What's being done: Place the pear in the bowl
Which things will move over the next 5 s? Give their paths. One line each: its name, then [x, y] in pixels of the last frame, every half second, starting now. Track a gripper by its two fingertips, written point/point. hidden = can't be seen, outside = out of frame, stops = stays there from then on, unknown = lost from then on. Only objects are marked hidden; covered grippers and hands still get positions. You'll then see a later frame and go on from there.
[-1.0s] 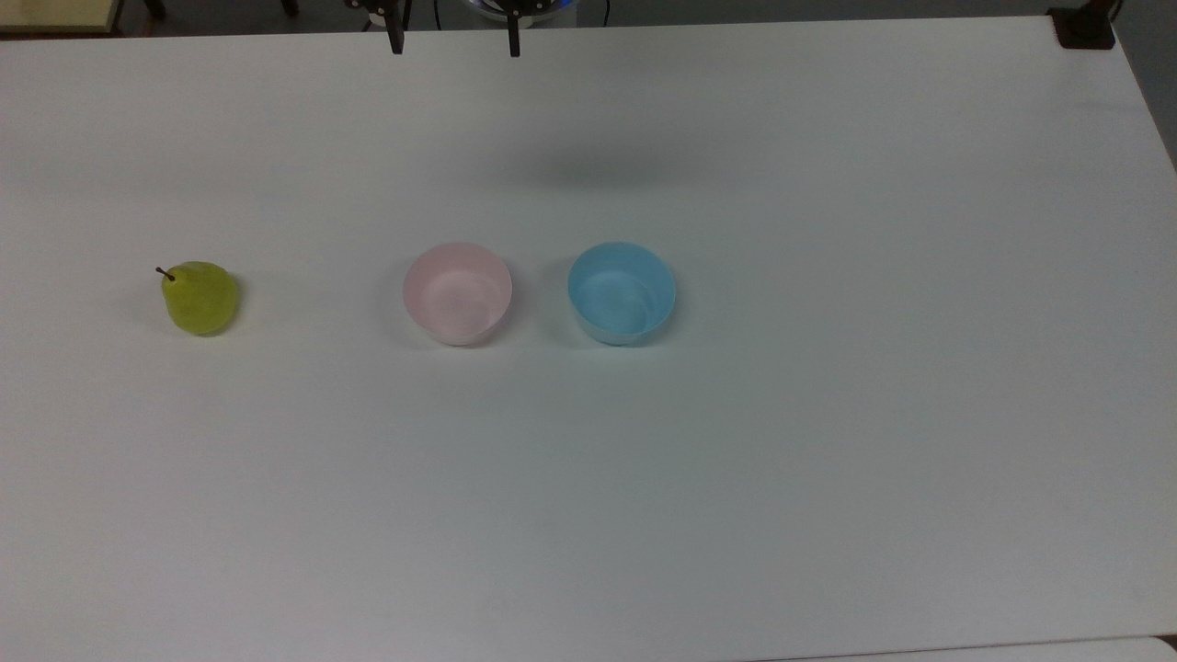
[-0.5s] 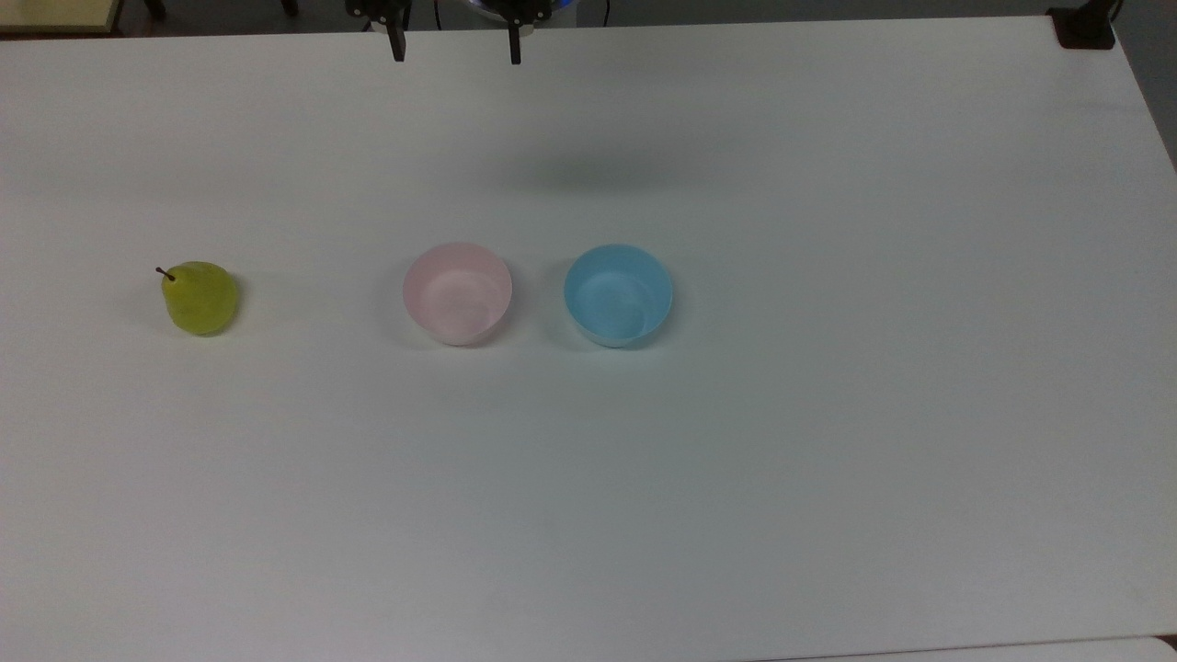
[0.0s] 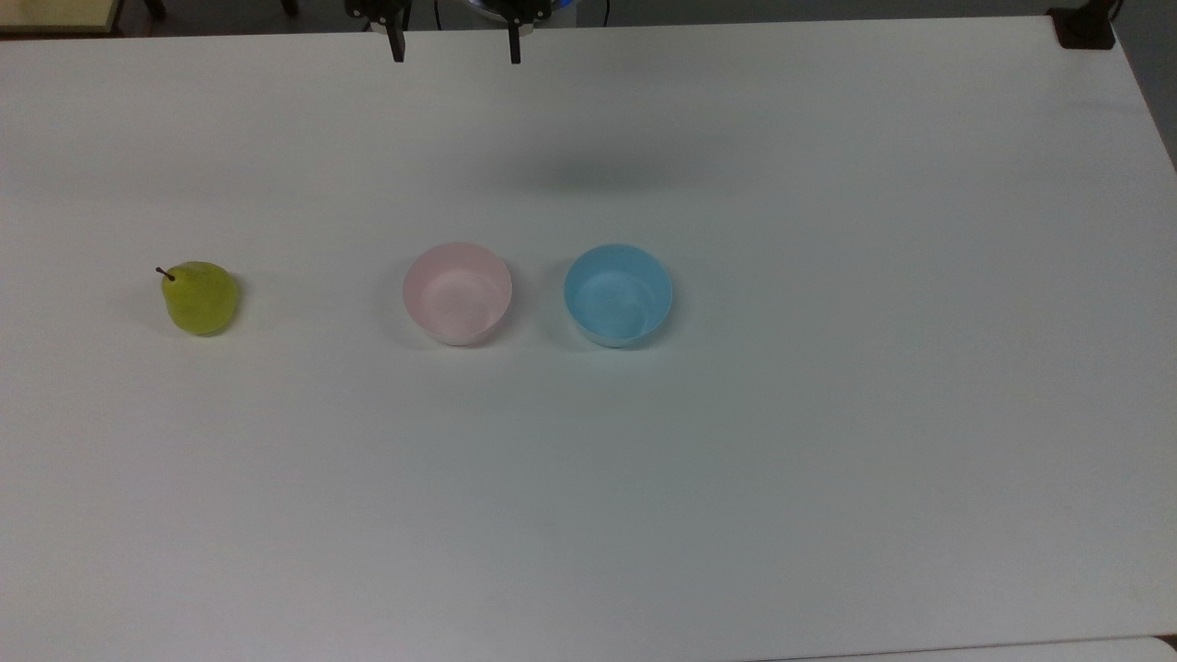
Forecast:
green pear: [200, 298] [200, 298] [200, 298] [200, 298] [200, 298] [202, 298] [201, 288] [292, 186] [386, 143] [441, 201] [467, 269]
gripper: [405, 53]/[511, 55] [323, 89]/[426, 75] [194, 168]/[298, 163] [166, 244]/[261, 240] [150, 275]/[240, 272] [168, 304]/[244, 301] [170, 295]/[229, 293] [242, 193]/[307, 187] [362, 137]/[430, 131] [404, 201]/[466, 194] [439, 277]/[496, 271]

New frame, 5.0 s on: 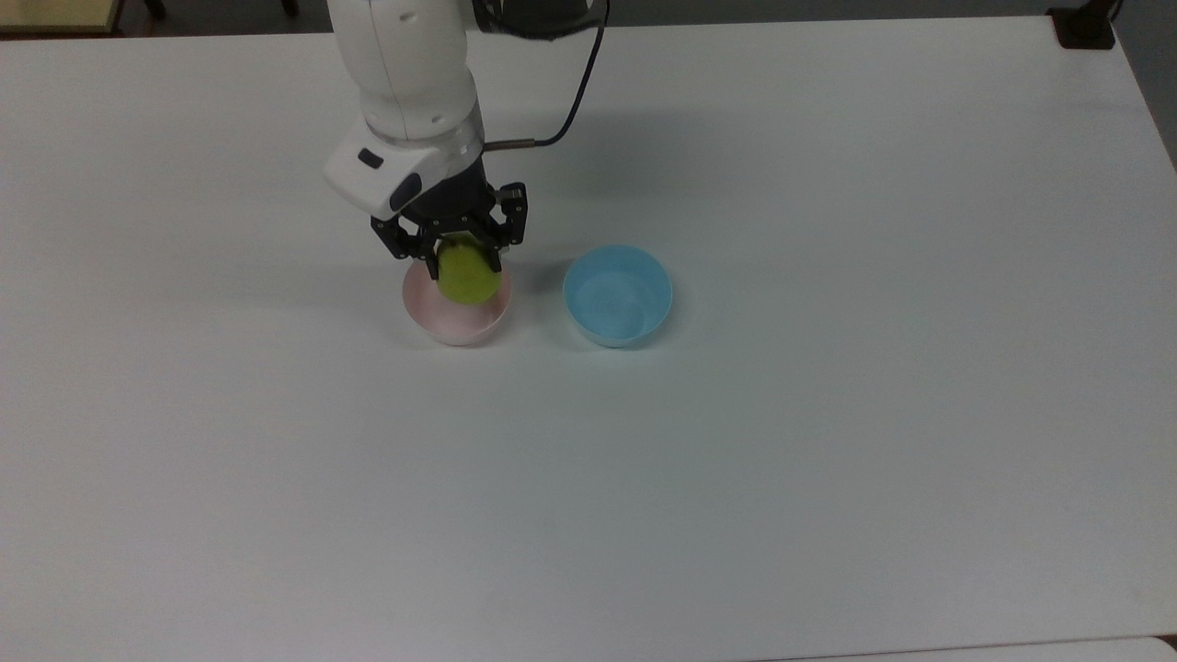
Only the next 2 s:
green pear: [467, 269] [458, 280] [453, 291] stops
gripper: [439, 276]/[496, 270] [431, 289]/[485, 283] [427, 303]/[481, 297] [405, 300]/[481, 293] [385, 229]/[478, 227]

